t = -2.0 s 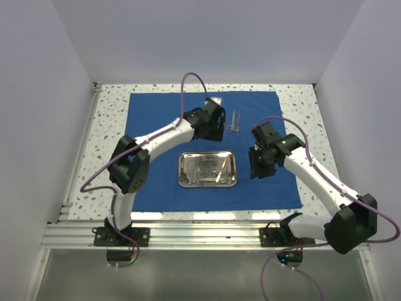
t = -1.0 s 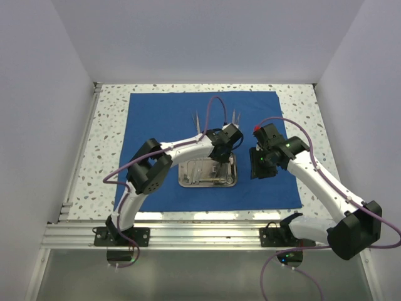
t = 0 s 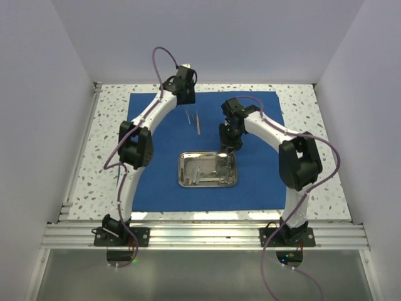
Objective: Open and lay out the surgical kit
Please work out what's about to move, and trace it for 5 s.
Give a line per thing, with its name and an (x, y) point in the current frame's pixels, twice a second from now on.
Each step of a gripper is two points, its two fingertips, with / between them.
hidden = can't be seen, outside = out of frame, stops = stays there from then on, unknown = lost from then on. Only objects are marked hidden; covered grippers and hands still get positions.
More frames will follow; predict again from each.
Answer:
steel surgical scissors: (227, 172) (227, 172) (227, 172) (227, 171) (228, 168) (230, 139) (236, 124) stops
robot's left gripper: (185, 102)/(192, 102) (185, 117)/(194, 117) (176, 103)/(185, 102) (162, 114)/(172, 114) (155, 122)/(165, 121) (151, 125)/(161, 124) (156, 140)/(168, 139) (182, 164)/(189, 164) (192, 155)/(198, 156) (194, 155)/(197, 156) (197, 155)/(197, 155)
robot's right gripper: (221, 153)/(228, 153) (224, 159)/(231, 159) (225, 164)/(229, 164) (224, 158)/(225, 158) (227, 155)/(227, 155) (227, 118)/(228, 118) (233, 112)/(249, 114) (238, 112)/(259, 117) (245, 137)/(266, 142) (247, 137)/(269, 141) (248, 139)/(270, 142)

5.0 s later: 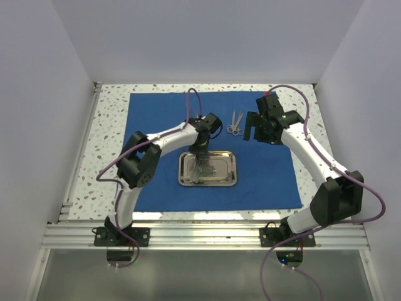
steel scalpel handle: (194, 171) (177, 129) (171, 121) (171, 121) (171, 121) (171, 121) (171, 121) hidden (171, 121) stops
steel scalpel handle: (198, 172) (198, 172) (198, 172) (198, 172) (198, 172) (199, 171) (201, 167) (210, 138) (183, 109) (174, 106) (168, 124)
robot's left gripper: (197, 154)/(197, 154) (180, 113)/(180, 113) (165, 107)/(178, 107) (187, 132)/(196, 133) (195, 155)/(202, 156) (200, 155)/(203, 155) (203, 153)/(203, 153) (209, 127)/(209, 127) (179, 102)/(179, 102) (170, 115)/(170, 115) (163, 133)/(167, 133)
robot's right gripper: (248, 139)/(270, 142) (251, 139)/(273, 142) (254, 143)/(277, 146) (254, 154)/(276, 157) (254, 155)/(276, 158) (255, 157)/(278, 160) (256, 157)/(278, 160) (257, 157)/(279, 160) (259, 158)/(282, 160) stops

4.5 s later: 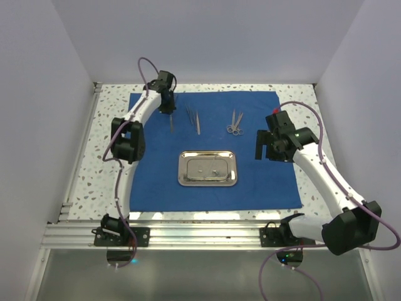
steel scalpel handle: (174, 104) (168, 123) (168, 124) (168, 124) (168, 124) (168, 124) (168, 124) hidden hidden (168, 124) (168, 124)
steel scalpel handle: (204, 179) (204, 179) (204, 179) (204, 179) (204, 179) (204, 179) (203, 179) (193, 156) (180, 136) (172, 127) (172, 127)
robot's left gripper: (171, 113)/(171, 113) (164, 133)/(165, 132) (167, 129)/(187, 129) (206, 147)/(222, 151) (212, 154)/(220, 156) (212, 157)/(215, 157) (214, 157)/(214, 157) (202, 143)/(202, 143) (175, 108)/(175, 108) (165, 109)/(180, 109) (153, 114)/(173, 114)
robot's right gripper: (260, 158)/(283, 160) (260, 158)/(283, 160) (260, 162)/(283, 164) (261, 163)/(284, 165) (262, 165)/(286, 167) (262, 165)/(286, 167) (262, 165)/(286, 167) (262, 164)/(285, 166) (262, 165)/(285, 167) (261, 166)/(284, 167) (255, 137)/(279, 141)

